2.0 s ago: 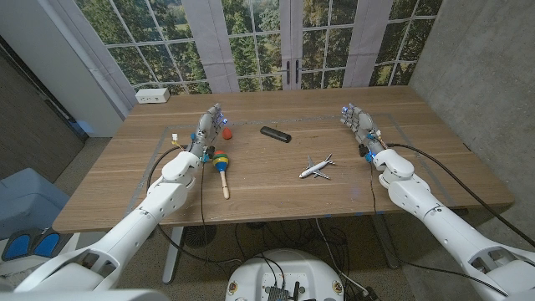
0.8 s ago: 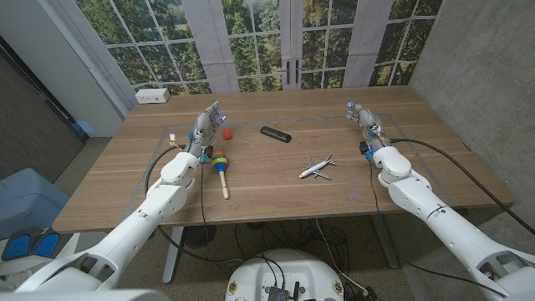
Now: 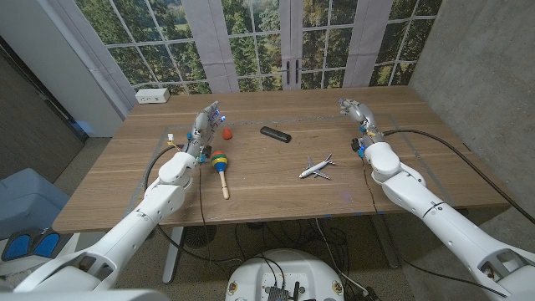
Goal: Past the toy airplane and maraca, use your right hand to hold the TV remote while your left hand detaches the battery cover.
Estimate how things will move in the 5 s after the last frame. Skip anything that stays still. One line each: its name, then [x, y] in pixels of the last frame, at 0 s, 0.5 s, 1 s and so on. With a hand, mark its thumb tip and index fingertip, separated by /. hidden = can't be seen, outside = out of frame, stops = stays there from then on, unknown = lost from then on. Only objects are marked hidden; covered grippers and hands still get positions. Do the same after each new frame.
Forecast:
right robot hand: [341, 113]/[341, 100] [337, 110]/[333, 99] [334, 107]/[326, 97] [326, 103]/[322, 94] [317, 100]/[315, 92] [309, 100]/[307, 93] [302, 101]/[301, 95] [295, 103]/[297, 97] [291, 106]/[292, 99] [288, 110]/[289, 103] [286, 113]/[288, 105]

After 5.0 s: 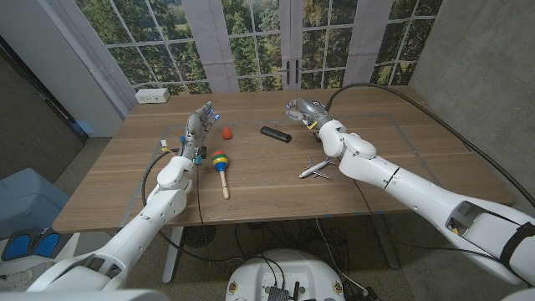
right robot hand: [286, 113]/[288, 105] [285, 117]/[288, 110] [284, 120]/[287, 113] [282, 123]/[286, 116] [278, 126]/[284, 119] [278, 130]/[283, 121] [276, 135]/[283, 124] [276, 135]/[283, 125] stops

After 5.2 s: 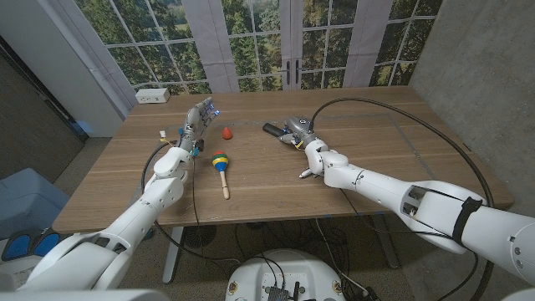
black TV remote: [278, 133] [279, 125] [280, 119] [279, 114] [277, 111] [276, 110] [275, 108] [275, 107] stops
black battery cover: [271, 129] [271, 120] [272, 114] [272, 109] [269, 106] [268, 104] [267, 103] [267, 102] [267, 101] stops
left robot hand: [217, 112]/[211, 97] [222, 112]/[215, 96] [226, 111]/[223, 95] [232, 108]/[232, 92] [241, 105]/[241, 89] [249, 105]/[250, 89] [255, 106]/[256, 91] [260, 108]/[261, 94] [265, 110]/[265, 97] stops
right robot hand: [280, 138]/[286, 126] [281, 132]/[286, 120] [282, 127]/[287, 115] [283, 123]/[288, 111] [282, 121]/[287, 109] [280, 120]/[285, 107] [280, 119]/[285, 106] stops

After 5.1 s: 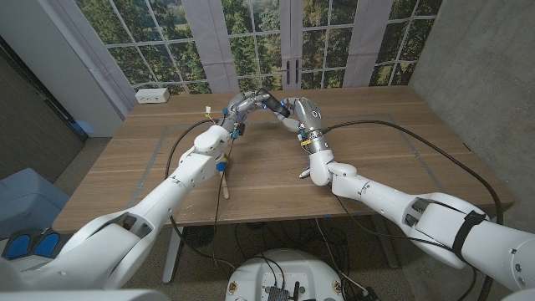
black TV remote: [274, 104] [273, 102] [272, 101] [268, 102] [282, 105] [282, 105] [282, 106] [282, 107] [284, 109] [287, 112] [292, 115]
black battery cover: [266, 97] [265, 95] [264, 94] [257, 89] [279, 125] [285, 127] stops
left robot hand: [264, 106]/[269, 97] [262, 103]/[268, 93] [260, 100]/[267, 89] [255, 94]/[253, 79] [264, 98]/[252, 79] [264, 99]/[250, 79] [261, 96]/[251, 77] [258, 93]/[251, 75] [256, 90]/[250, 72] [253, 88]/[247, 70] [249, 86]/[241, 67]
right robot hand: [278, 115]/[283, 103] [277, 115]/[282, 102] [277, 114]/[282, 101] [277, 118]/[281, 104] [280, 117]/[288, 104] [279, 118]/[288, 104] [280, 119]/[289, 105] [281, 120]/[290, 106] [282, 121]/[291, 107] [286, 124]/[294, 109] [292, 127]/[299, 112]

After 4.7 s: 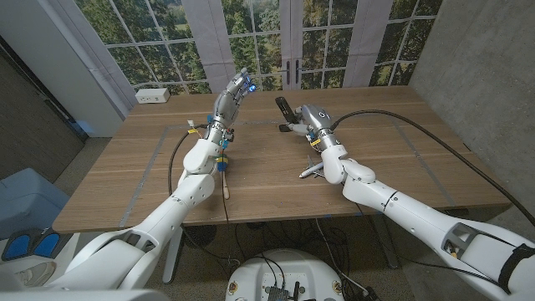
black TV remote: [288, 114] [294, 116] [300, 119] [305, 123] [311, 127] [315, 128] [319, 130] stops
left robot hand: [252, 88]/[245, 69] [247, 85]/[238, 66] [243, 83]/[232, 64] [239, 83]/[228, 65] [236, 83]/[225, 67] stops
right robot hand: [288, 125]/[296, 110] [294, 128]/[302, 114] [302, 130]/[308, 117] [307, 133]/[313, 121] [311, 135]/[318, 125] [314, 136]/[321, 126] [317, 138]/[324, 127] [316, 139]/[323, 128] [311, 137]/[321, 128] [308, 128]/[323, 120] [313, 116]/[323, 111]

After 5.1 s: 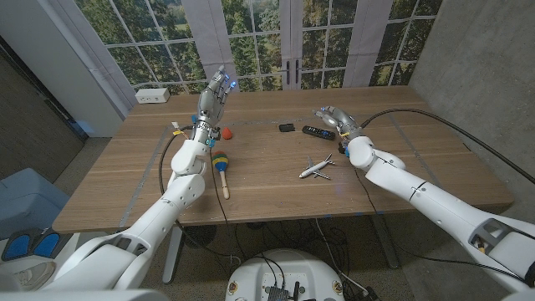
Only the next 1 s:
left robot hand: [234, 84]/[222, 67] [233, 89]/[223, 72] [232, 96]/[223, 79]
right robot hand: [314, 113]/[323, 109] [327, 113]/[318, 100] [327, 111]/[327, 96]

